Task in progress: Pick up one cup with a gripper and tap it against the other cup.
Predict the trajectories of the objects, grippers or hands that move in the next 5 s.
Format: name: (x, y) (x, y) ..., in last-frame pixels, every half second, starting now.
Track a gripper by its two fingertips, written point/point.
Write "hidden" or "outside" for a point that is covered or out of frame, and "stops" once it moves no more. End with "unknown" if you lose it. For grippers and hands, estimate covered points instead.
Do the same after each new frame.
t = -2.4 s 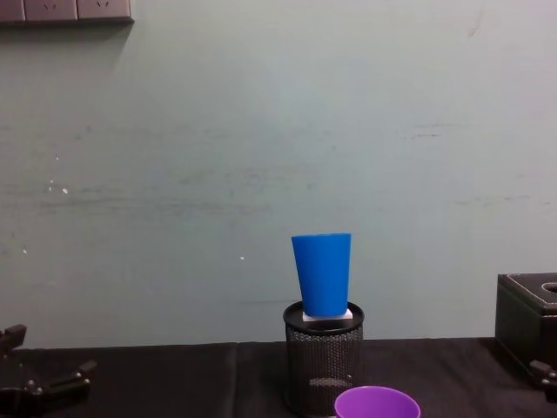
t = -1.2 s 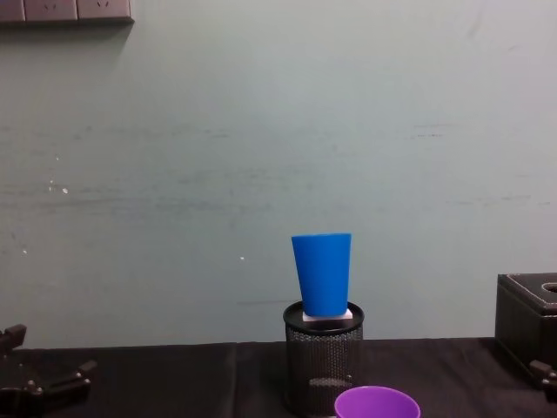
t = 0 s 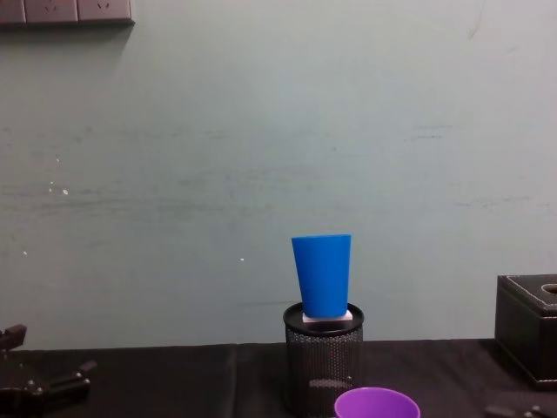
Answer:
purple plastic cup: (376, 416) (376, 416) (376, 416) (377, 416) (378, 416) (378, 411) (377, 395) (369, 354) (356, 303) (351, 289) (350, 286)
robot's right gripper: outside outside/(437, 414) outside/(410, 402) outside/(394, 400) outside/(392, 397) outside/(386, 400) (338, 406)/(382, 376) (328, 328)/(372, 304) (313, 278)/(357, 259) (308, 265)/(353, 245) (308, 264)/(353, 245)

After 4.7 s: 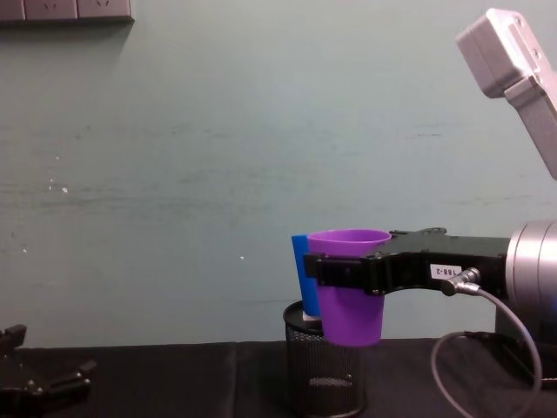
purple plastic cup: (350, 286) (350, 286) (350, 286) (350, 286) (350, 286) (350, 286) (350, 286) (350, 286) (350, 286) (344, 285) (329, 282)
robot's right gripper: (308, 265)/(353, 245) (308, 264)/(353, 245) (308, 264)/(353, 245) (308, 264)/(352, 245) (308, 264)/(353, 245) (308, 264)/(353, 245) (308, 264)/(353, 245) (308, 264)/(353, 245) (308, 264)/(352, 245) (308, 264)/(352, 245) (287, 265)/(331, 248)

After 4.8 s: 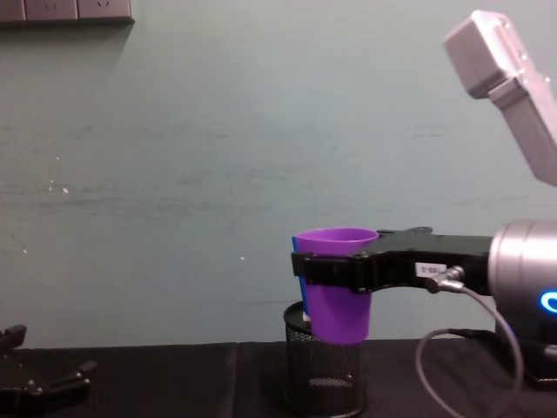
purple plastic cup: (338, 284) (317, 279) (323, 271) (322, 262) (323, 260) (325, 258) stops
robot's right gripper: (297, 264)/(341, 244) (279, 258)/(323, 243) (288, 250)/(331, 238) (288, 241)/(331, 229) (289, 240)/(332, 229) (292, 238)/(335, 227) stops

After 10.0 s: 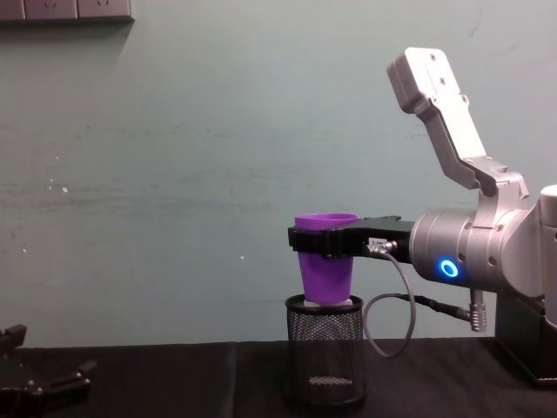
purple plastic cup: (326, 257) (326, 257) (333, 272) (344, 296) (355, 320) (365, 361) (369, 405) (372, 416) stops
robot's right gripper: (293, 237)/(336, 227) (293, 237)/(336, 227) (293, 237)/(336, 227) (302, 251)/(347, 241) (312, 283)/(357, 267) (324, 344)/(370, 320) (325, 403)/(372, 369) outside/(376, 386) outside/(378, 398) outside/(379, 403) outside/(382, 401)

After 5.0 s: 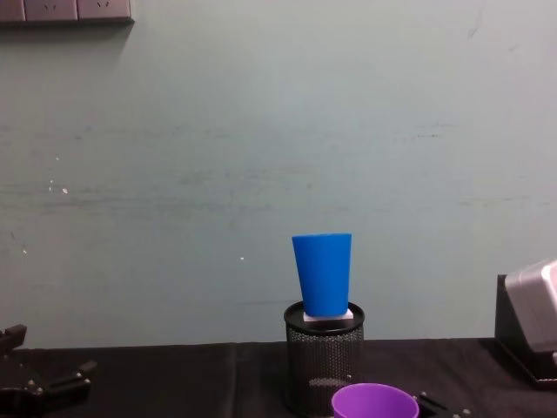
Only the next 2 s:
robot's right gripper: outside/(382, 401) outside/(389, 383) (375, 326)/(444, 308) (456, 363)/(533, 357) (457, 363)/(533, 358)

